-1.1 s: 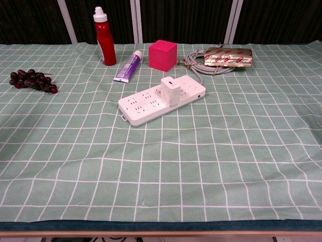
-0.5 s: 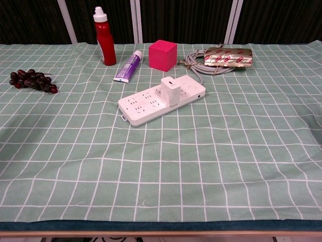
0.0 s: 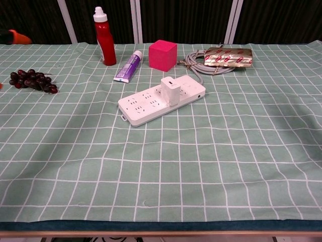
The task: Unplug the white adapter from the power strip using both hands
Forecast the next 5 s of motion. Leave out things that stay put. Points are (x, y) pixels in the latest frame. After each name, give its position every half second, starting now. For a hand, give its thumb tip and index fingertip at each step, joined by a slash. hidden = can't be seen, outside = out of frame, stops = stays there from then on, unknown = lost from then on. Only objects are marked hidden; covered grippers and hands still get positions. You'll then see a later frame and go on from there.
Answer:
left robot hand: (2, 86)/(31, 41) (97, 104)/(126, 78) (113, 124)/(138, 103) (120, 130)/(145, 111) (122, 131)/(146, 112) stops
right robot hand: outside outside (294, 71)/(274, 6) (275, 76)/(253, 15) (245, 84)/(218, 31) (209, 93)/(176, 50) (192, 99)/(165, 68) (184, 106)/(162, 82) (184, 109)/(164, 87) (182, 107)/(166, 85) (181, 105)/(167, 83)

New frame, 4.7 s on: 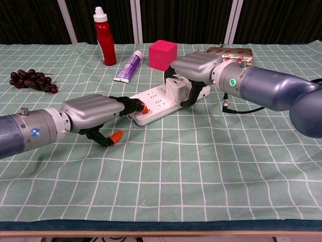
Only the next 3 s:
white adapter: (176, 91) (176, 91) (175, 86) (175, 71) (202, 47) (268, 92) hidden
left robot hand: (123, 132)/(147, 112) (123, 133)/(148, 112) (122, 134)/(148, 113) (121, 131)/(146, 113) (114, 86)/(133, 57) (58, 73)/(70, 25) outside
right robot hand: (181, 104)/(167, 83) (181, 105)/(167, 83) (180, 99)/(167, 76) (180, 86)/(167, 60) (206, 64)/(195, 32) (270, 76)/(264, 35) outside

